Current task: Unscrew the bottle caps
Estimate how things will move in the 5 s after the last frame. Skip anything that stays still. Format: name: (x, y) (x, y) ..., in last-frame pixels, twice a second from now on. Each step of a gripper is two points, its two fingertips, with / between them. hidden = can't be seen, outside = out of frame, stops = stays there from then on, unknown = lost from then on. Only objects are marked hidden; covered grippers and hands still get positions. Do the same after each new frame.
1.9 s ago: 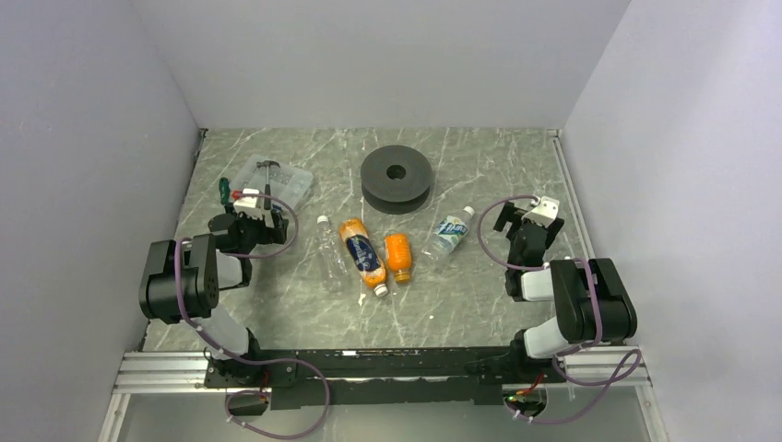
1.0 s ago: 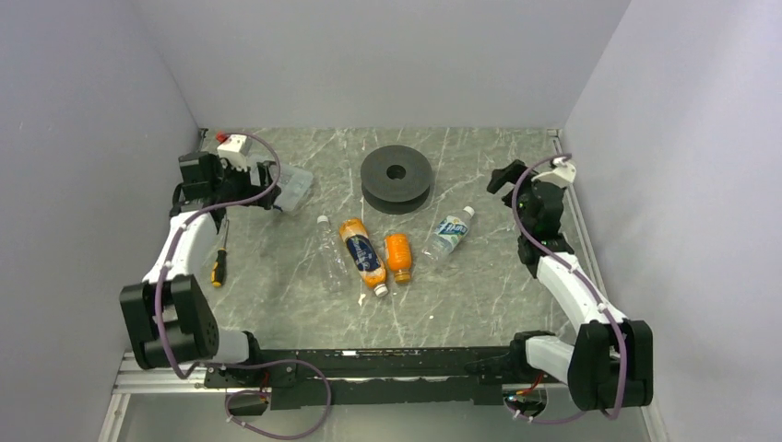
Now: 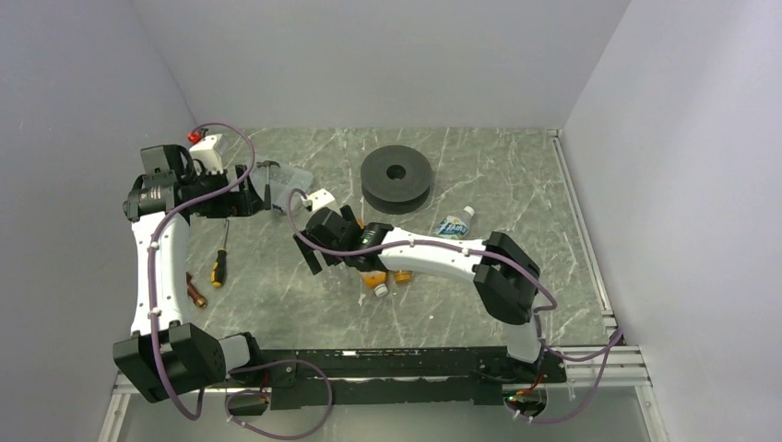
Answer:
clear plastic bottle with white cap: (331, 255) (331, 255) (331, 251) (334, 201) (318, 179) (303, 171) (292, 176) (290, 180) (287, 186) (285, 202) (286, 207)
robot's left gripper: (231, 206)/(264, 205) (231, 201)/(264, 200) (238, 193)/(269, 193) (253, 184)/(277, 186) (280, 194)/(289, 206) (286, 199)/(295, 212) (298, 203)/(305, 216) (300, 210)/(304, 217) (297, 216)/(302, 226) (298, 226)/(303, 239) (292, 215)/(308, 237)
robot's right gripper: (313, 259)/(344, 240) (308, 263)/(336, 245) (318, 259)/(335, 249) (322, 206)/(342, 199) (313, 170)/(328, 174) (286, 174)/(299, 177) (275, 181)/(286, 181) (270, 185)/(286, 183) (293, 162)/(316, 156) (288, 151)/(306, 143) (295, 161)/(303, 158)

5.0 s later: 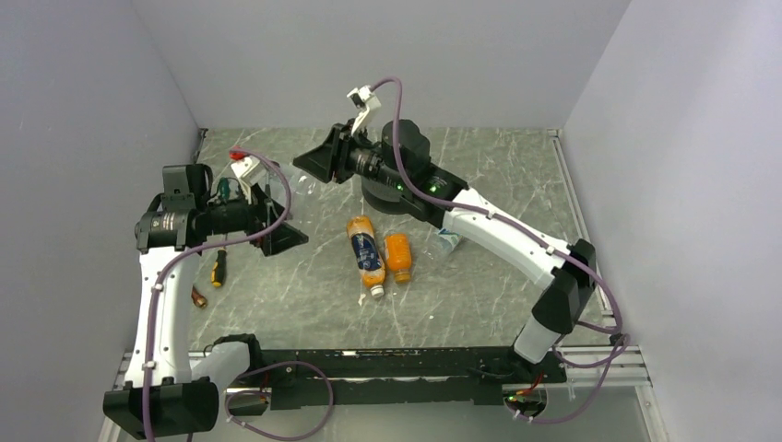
clear plastic bottle with white cap: (286, 208) (281, 222) (282, 239) (278, 238) (275, 235) (274, 233) (274, 231) (284, 236) (280, 234) (272, 223) (271, 220)
robot's left gripper: (292, 215)/(308, 237) (295, 216)/(309, 238) (300, 228)/(305, 237) (297, 233)/(304, 246) (294, 235)/(302, 249) (294, 228)/(302, 241) (294, 226)/(302, 239) (305, 227)/(308, 240) (304, 229)/(307, 243) (286, 214)/(296, 227) (285, 211)/(296, 224)
robot's right gripper: (295, 161)/(303, 157) (286, 179)/(296, 174) (281, 182)/(291, 177) (278, 187)/(301, 178) (293, 178)/(314, 170) (286, 187)/(304, 180) (286, 185)/(297, 181) (293, 185)/(298, 176) (295, 194)/(311, 163) (288, 165)/(316, 151) (284, 174)/(302, 167)

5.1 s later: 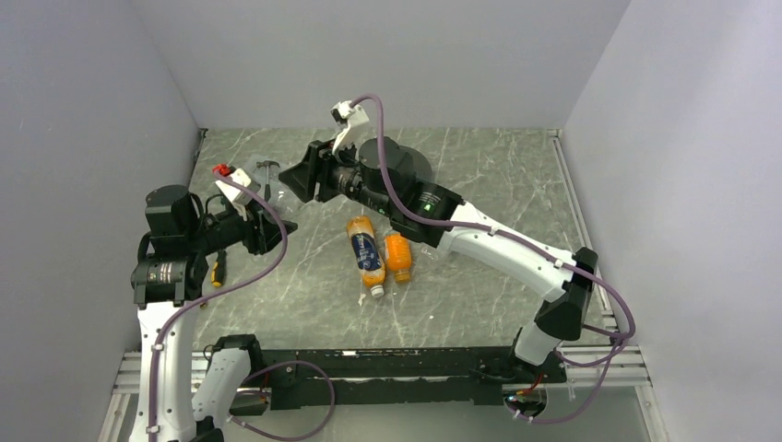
robot's left gripper: (285, 211)/(296, 224) (285, 211)/(296, 223) (305, 228)/(308, 243) (300, 231)/(306, 246) (283, 215)/(294, 229) (281, 212)/(293, 226) (284, 214)/(296, 227) (304, 232)/(307, 247) (296, 234)/(304, 249) (283, 218)/(294, 233) (282, 216)/(294, 230)
robot's right gripper: (281, 174)/(298, 168) (280, 172)/(290, 168) (297, 190)/(299, 181) (295, 181)/(317, 154) (285, 175)/(314, 161) (284, 180)/(298, 173) (282, 180)/(291, 174) (298, 198)/(299, 186) (286, 208)/(308, 178) (280, 185)/(307, 171) (282, 185)/(291, 181)

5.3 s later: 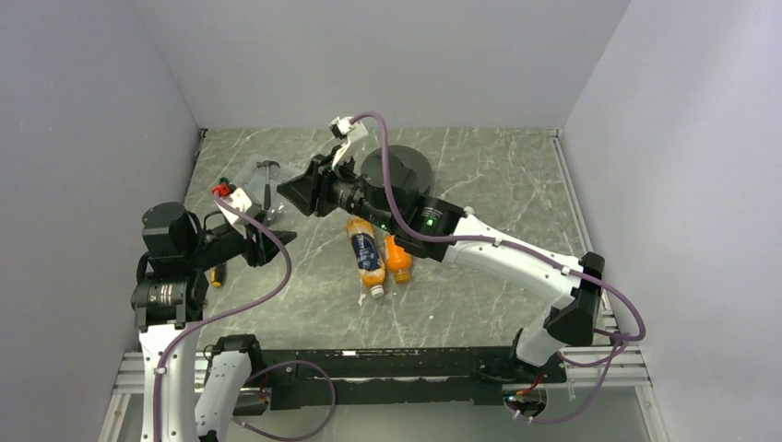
clear plastic bottle with white cap: (269, 225) (268, 224) (268, 223) (268, 222) (273, 226) (278, 231) (285, 239) (277, 231) (270, 223) (271, 222) (283, 239)
robot's left gripper: (285, 218)/(296, 232) (304, 232)/(307, 249) (297, 227)/(305, 242) (284, 214)/(296, 228) (284, 213)/(295, 227) (285, 214)/(296, 228) (305, 232)/(308, 248) (297, 227)/(305, 243) (288, 216)/(299, 230) (287, 214)/(298, 229) (308, 230)/(310, 245)
robot's right gripper: (280, 186)/(290, 181) (287, 203)/(288, 191) (283, 190)/(310, 161) (274, 186)/(302, 171) (274, 187)/(294, 177) (278, 186)/(289, 180) (288, 205)/(289, 194) (281, 190)/(308, 163) (280, 184)/(306, 169) (283, 183)/(292, 177) (295, 195)/(298, 186)

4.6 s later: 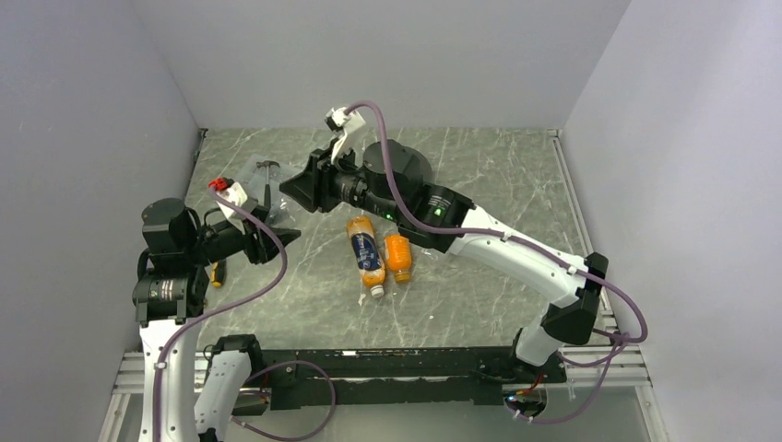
clear plastic bottle with white cap: (271, 222) (288, 245) (278, 233) (273, 228) (274, 230) (278, 233) (275, 231) (272, 228) (274, 228) (279, 231) (288, 246)
robot's left gripper: (290, 216)/(300, 230) (309, 237)/(310, 252) (300, 227)/(307, 242) (289, 222)/(300, 237) (289, 222)/(299, 237) (310, 240)/(310, 256) (308, 241)/(310, 257) (294, 225)/(303, 240) (290, 220)/(300, 235) (298, 225)/(306, 241) (309, 242)/(310, 258)
robot's right gripper: (283, 185)/(293, 179) (296, 202)/(297, 191) (279, 184)/(308, 157) (281, 192)/(307, 177) (287, 192)/(297, 186) (296, 207)/(298, 195) (298, 216)/(304, 179) (285, 183)/(314, 160) (290, 191)/(307, 180) (298, 196)/(305, 188) (306, 209)/(305, 197)

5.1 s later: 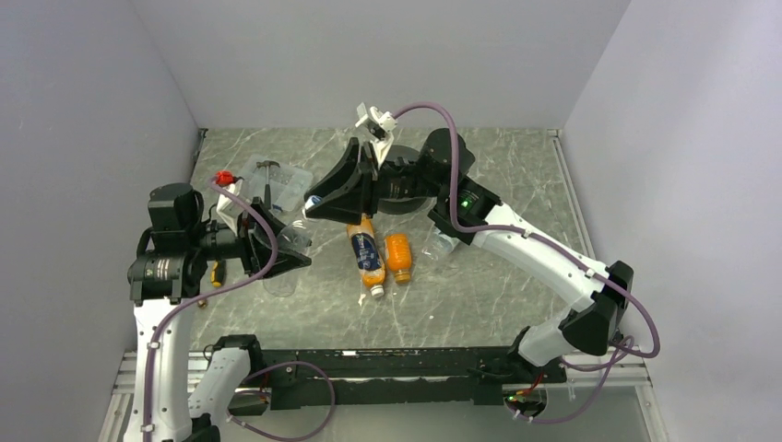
clear plastic bottle with white cap: (290, 249) (279, 237) (270, 226) (273, 227) (282, 232) (283, 233) (273, 225) (268, 223) (270, 224) (283, 234) (287, 245)
robot's left gripper: (309, 242)/(310, 258) (297, 228)/(305, 244) (285, 219)/(296, 234) (285, 219)/(297, 233) (306, 230)/(310, 246) (304, 228)/(308, 245) (289, 219)/(300, 234) (284, 213)/(296, 228) (285, 213)/(297, 228) (307, 229)/(309, 245) (307, 236)/(309, 253)
robot's right gripper: (307, 211)/(305, 195) (301, 182)/(325, 159) (289, 192)/(311, 177) (293, 190)/(302, 184) (301, 201)/(303, 189) (297, 218)/(305, 178) (292, 191)/(314, 166) (277, 191)/(292, 180) (282, 184)/(291, 178) (290, 197)/(292, 185) (284, 209)/(289, 174)

